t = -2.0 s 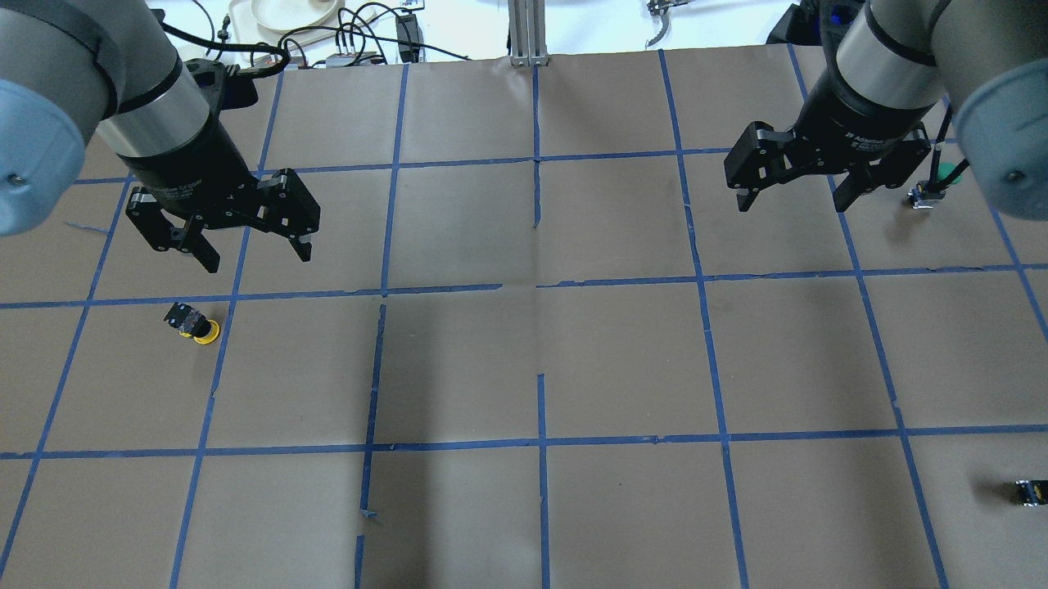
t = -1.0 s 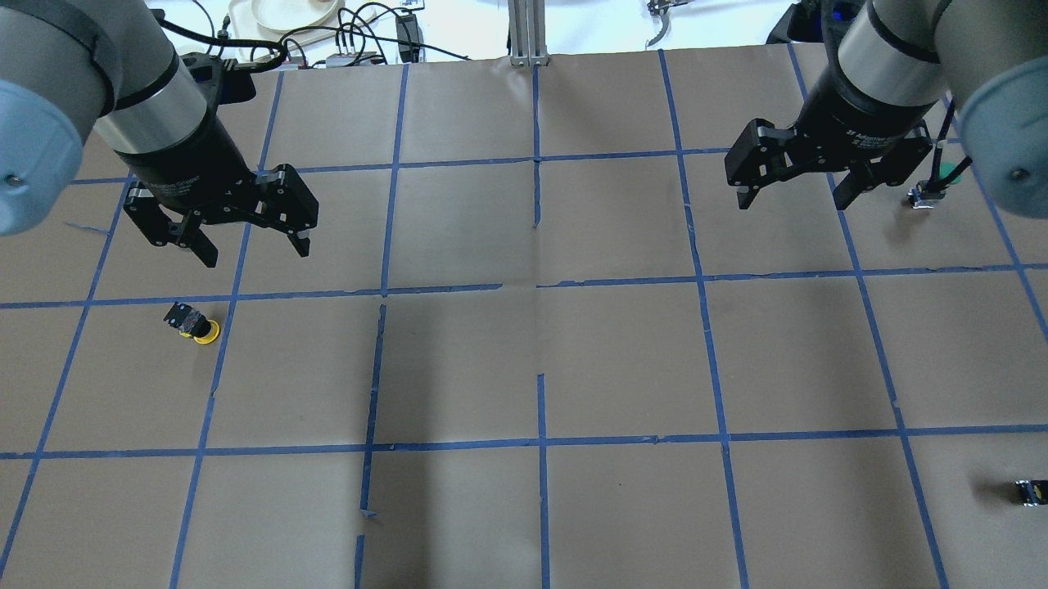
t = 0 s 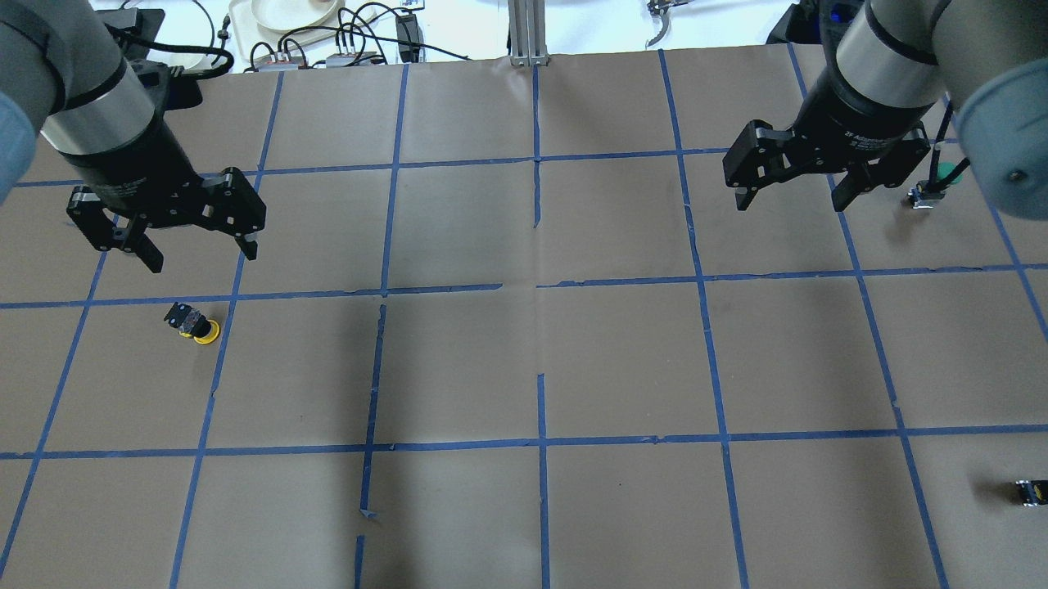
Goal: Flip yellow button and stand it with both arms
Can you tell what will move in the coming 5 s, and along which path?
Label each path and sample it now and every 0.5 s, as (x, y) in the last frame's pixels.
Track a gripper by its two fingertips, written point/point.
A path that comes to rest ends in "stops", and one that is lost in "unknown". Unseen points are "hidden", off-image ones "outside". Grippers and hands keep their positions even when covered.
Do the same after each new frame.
yellow push button: (193, 324) (193, 324) (193, 324) (193, 324) (193, 324) (193, 324) (194, 324) (195, 326) (211, 305) (245, 258) (351, 212)
robot's left gripper: (164, 265)/(250, 254) (107, 293)/(183, 286) (96, 308)/(157, 318) (122, 318)/(174, 334) (137, 316)/(185, 334) (150, 321)/(193, 337) (161, 323)/(196, 335) (171, 325)/(197, 334) (183, 306)/(200, 311) (220, 260)/(240, 258) (357, 217)/(373, 201)
robot's right gripper: (742, 203)/(830, 205) (742, 203)/(830, 205) (742, 204)/(830, 206) (741, 204)/(829, 206) (741, 204)/(829, 206) (743, 204)/(831, 206) (742, 201)/(829, 203) (732, 184)/(817, 186) (724, 156)/(805, 159) (721, 146)/(801, 149) (675, 126)/(747, 147)

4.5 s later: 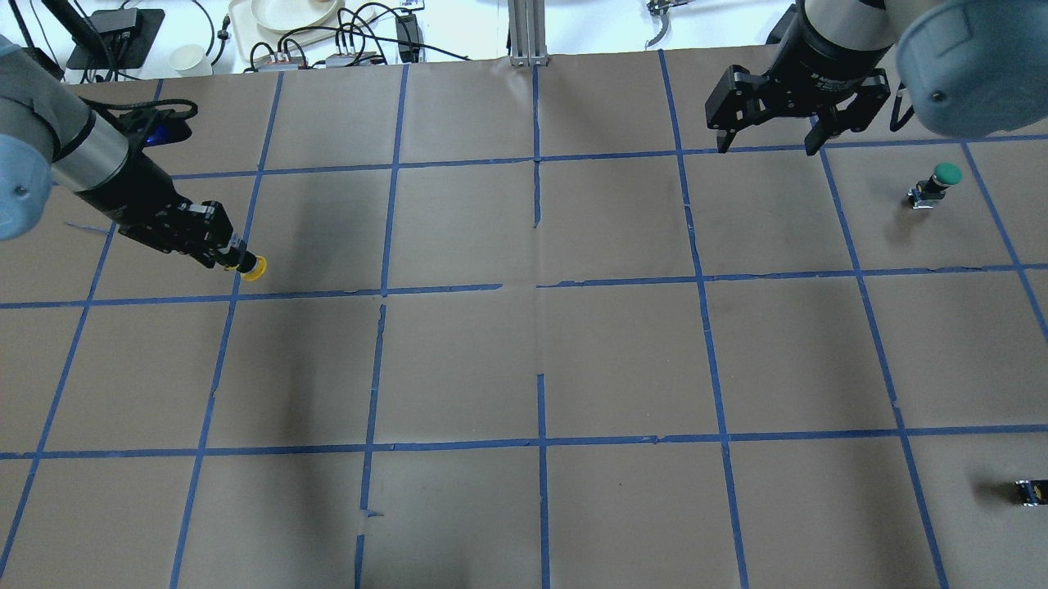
yellow push button: (241, 260) (347, 214) (453, 168) (515, 130) (524, 110) (532, 105) (538, 98) (544, 90) (551, 88) (597, 112) (686, 157)
robot's left gripper: (217, 261)/(236, 259) (351, 219)/(367, 204) (463, 170)/(471, 141) (506, 153)/(507, 119) (511, 125)/(508, 89) (525, 128)/(522, 92) (534, 127)/(531, 90) (534, 123)/(531, 84) (524, 150)/(516, 52) (494, 172)/(502, 76) (420, 184)/(450, 107)
robot's right gripper: (721, 146)/(802, 150) (678, 127)/(751, 147) (605, 96)/(659, 160) (592, 34)/(620, 127) (574, 46)/(596, 136) (541, 58)/(564, 144) (535, 70)/(550, 125) (538, 76)/(548, 114) (542, 73)/(552, 106) (587, 94)/(599, 124) (684, 144)/(700, 168)

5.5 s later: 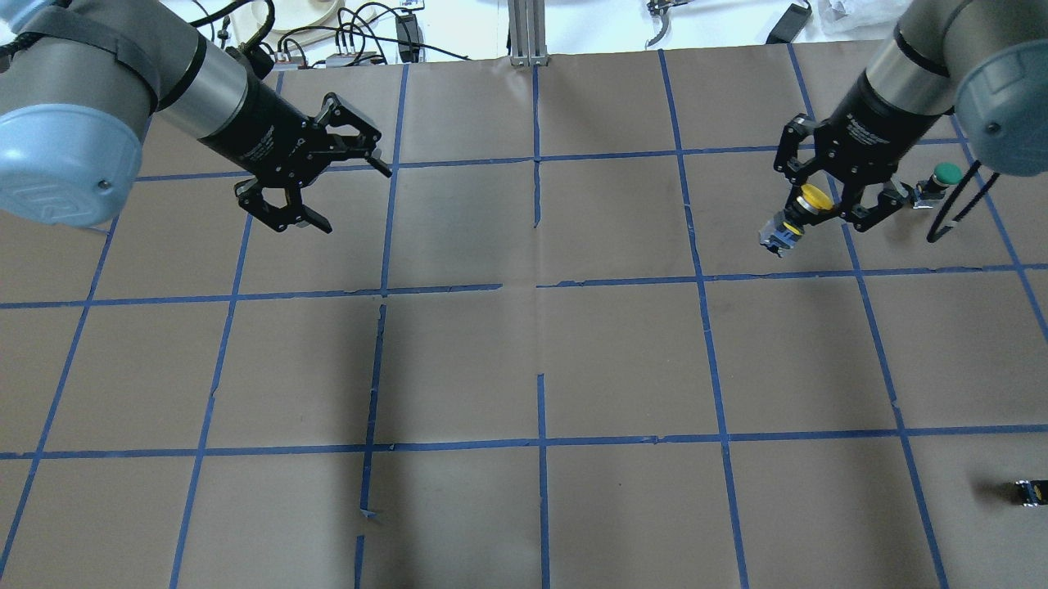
yellow push button: (796, 219) (919, 253) (978, 286) (992, 306) (982, 321) (995, 286) (994, 285) (992, 298) (991, 311) (991, 321) (991, 324)
robot's left gripper: (332, 224)/(385, 174) (262, 246)/(332, 232) (200, 268)/(280, 263) (181, 300)/(263, 294) (176, 308)/(261, 303) (185, 285)/(270, 282) (235, 283)/(316, 284) (250, 291)/(329, 294) (249, 299)/(328, 303) (242, 302)/(321, 305) (238, 297)/(318, 302)
robot's right gripper: (787, 207)/(809, 224) (912, 243)/(937, 255) (970, 274)/(995, 283) (980, 296)/(1004, 303) (970, 308)/(994, 318) (988, 271)/(1010, 283) (994, 275)/(1009, 294) (1003, 302)/(1011, 323) (1003, 308)/(1010, 328) (1004, 319)/(1009, 339) (1011, 314)/(1017, 346)

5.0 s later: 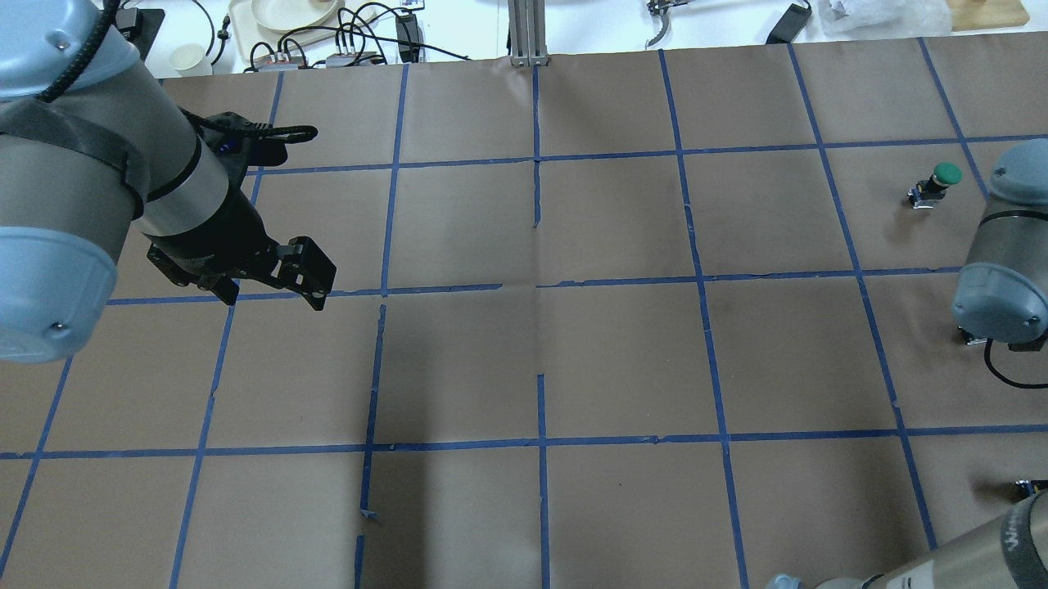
robot's right gripper: (1012, 314)/(1018, 347) (1017, 294)/(1027, 348) (1045, 245)/outside outside (946, 126)/(1017, 180) (763, 128)/(848, 158) (704, 165)/(792, 170) (693, 175)/(779, 173) (703, 169)/(787, 165) stops

